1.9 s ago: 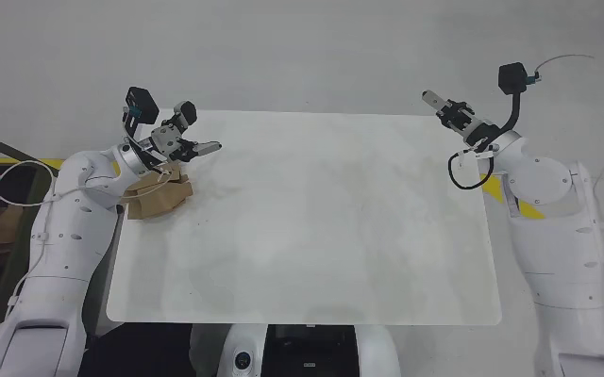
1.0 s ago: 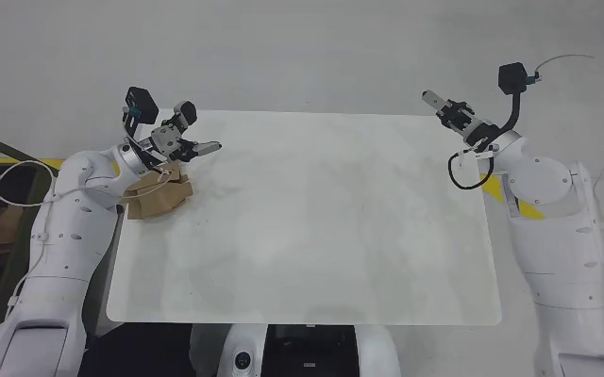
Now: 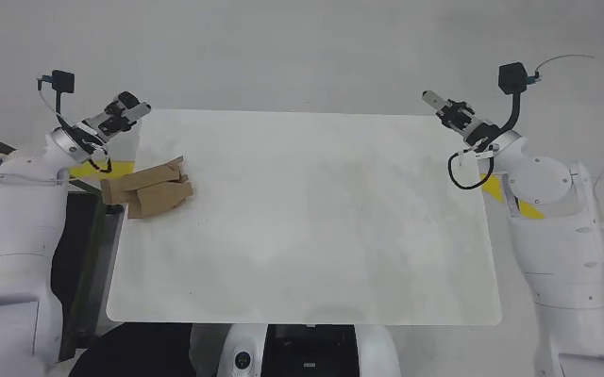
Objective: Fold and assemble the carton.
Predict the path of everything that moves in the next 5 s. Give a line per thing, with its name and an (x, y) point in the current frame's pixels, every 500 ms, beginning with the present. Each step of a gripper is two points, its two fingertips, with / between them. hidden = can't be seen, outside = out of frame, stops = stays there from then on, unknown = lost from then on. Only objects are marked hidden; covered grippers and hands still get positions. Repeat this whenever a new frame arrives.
brown cardboard carton: (150, 188) (150, 188) (150, 188) (150, 188) (150, 188) (150, 188) (150, 188) (151, 188) (152, 178) (153, 153) (176, 130)
robot's left gripper: (137, 100)/(149, 107) (126, 105)/(133, 103) (125, 105)/(133, 102) (93, 124)/(87, 109) (65, 149)/(55, 125) (81, 177)/(88, 153) (97, 197)/(113, 174) (107, 195)/(122, 176) (114, 178)/(115, 178) (102, 144)/(102, 144) (126, 109)/(125, 109)

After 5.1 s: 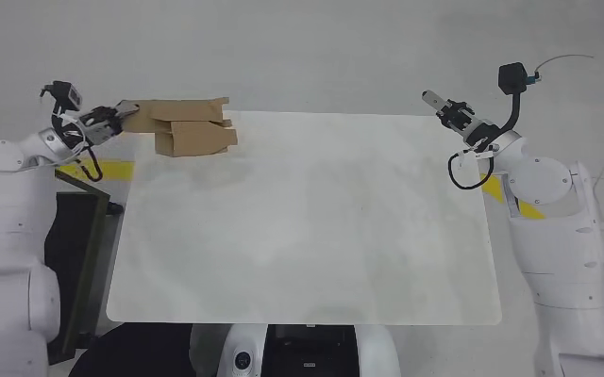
brown cardboard carton: (183, 125) (243, 114) (274, 142) (279, 157) (279, 157) (284, 159) (291, 196) (297, 213) (296, 215) (301, 221) (301, 226)
robot's left gripper: (139, 106)/(139, 106) (202, 90)/(201, 90) (238, 109)/(238, 109) (245, 121)/(245, 120) (245, 121)/(245, 120) (250, 123)/(250, 123) (269, 152)/(269, 152) (285, 159)/(285, 159) (286, 161)/(286, 161) (289, 165)/(289, 165) (294, 171)/(294, 171)
robot's right gripper: (423, 94)/(448, 107) (423, 94)/(448, 107) (423, 94)/(448, 107) (423, 94)/(448, 107) (423, 94)/(448, 107) (409, 100)/(428, 113) (368, 138)/(377, 137) (352, 173)/(354, 171) (344, 180)/(344, 179) (324, 205)/(330, 196) (310, 211)/(313, 203)

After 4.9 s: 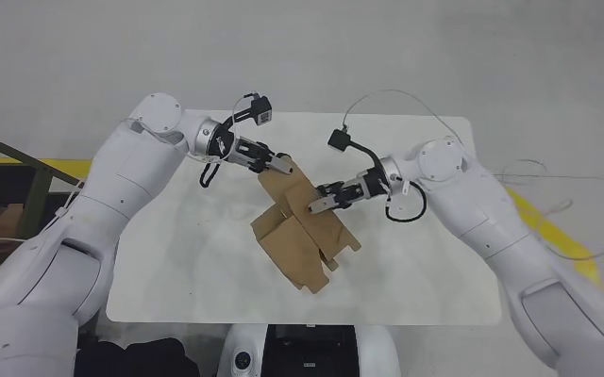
brown cardboard carton: (301, 226) (301, 224) (308, 206) (306, 178) (306, 155) (313, 138) (324, 124) (333, 117) stops
robot's left gripper: (293, 172)/(293, 172) (293, 169)/(293, 169) (287, 159)/(285, 143) (272, 151)/(258, 130) (283, 158)/(270, 135) (283, 158)/(270, 135) (284, 151)/(272, 125) (299, 149)/(288, 126) (298, 139)/(287, 114) (302, 129)/(297, 117) (300, 123)/(297, 115)
robot's right gripper: (313, 210)/(316, 201) (303, 217)/(303, 216) (307, 208)/(307, 208) (315, 174)/(315, 174) (316, 147)/(316, 147) (319, 142)/(319, 143) (333, 118)/(333, 119) (342, 114)/(341, 115) (338, 114)/(338, 114) stops

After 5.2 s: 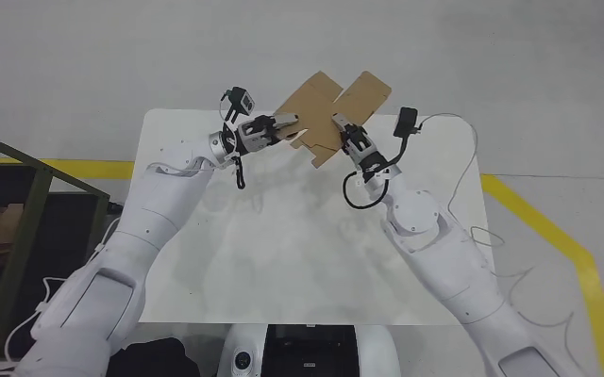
brown cardboard carton: (328, 115) (325, 111) (314, 128) (309, 165) (318, 186) (315, 186) (316, 186) (317, 186) (317, 185) (316, 181) (316, 178)
robot's left gripper: (300, 120)/(298, 115) (295, 116)/(295, 115) (284, 125)/(284, 124) (280, 153)/(280, 153) (291, 172)/(291, 172) (289, 171)/(289, 171) (290, 172)/(290, 172) (292, 172)/(292, 172) (292, 171)/(292, 171) (287, 173)/(283, 154) (283, 172)/(268, 147)
robot's right gripper: (334, 114)/(334, 115) (346, 101)/(345, 121) (375, 108)/(370, 135) (372, 145)/(374, 164) (362, 177)/(359, 183) (360, 187)/(353, 189) (350, 186)/(346, 188) (347, 188)/(345, 189) (344, 188)/(344, 188) (343, 185)/(343, 185) (341, 182)/(341, 182)

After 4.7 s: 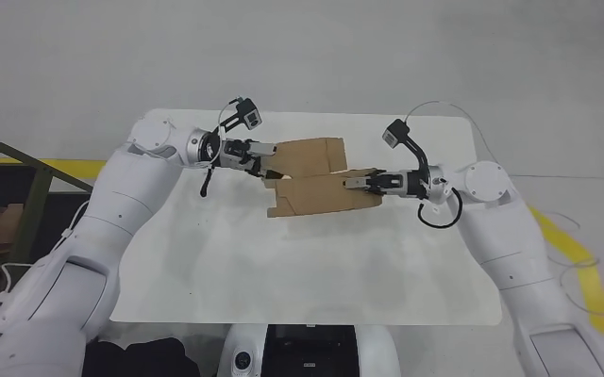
robot's left gripper: (283, 174)/(274, 149) (283, 171)/(267, 148) (279, 171)/(266, 151) (274, 167)/(261, 150) (269, 162)/(255, 145) (268, 160)/(252, 143) (271, 155)/(258, 135) (273, 160)/(268, 142) (275, 160)/(275, 147) (275, 160)/(276, 151) (276, 156)/(277, 152)
robot's right gripper: (343, 183)/(343, 183) (340, 182)/(340, 182) (340, 179)/(340, 180) (339, 181)/(339, 181) (336, 180)/(336, 181) stops

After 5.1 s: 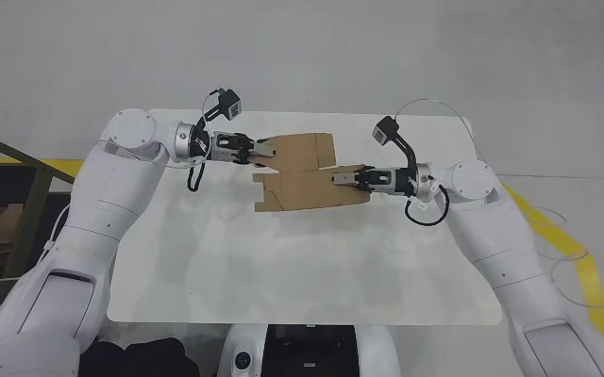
robot's left gripper: (276, 155)/(277, 153) (277, 152)/(277, 152) (281, 159)/(281, 159) (286, 165)/(286, 165) (290, 164)/(290, 163) (290, 164)/(290, 163) (290, 165)/(290, 165) (290, 168)/(289, 164) (287, 168)/(281, 159) (293, 169)/(290, 162) (299, 169)/(301, 164)
robot's right gripper: (332, 179)/(332, 179) (345, 161)/(343, 169) (371, 153)/(349, 160) (350, 166)/(327, 173) (340, 167)/(316, 177) (323, 165)/(309, 172) (312, 170)/(309, 173) (308, 171)/(308, 171) (305, 168)/(305, 168) (300, 170)/(300, 170) (297, 174)/(297, 174)

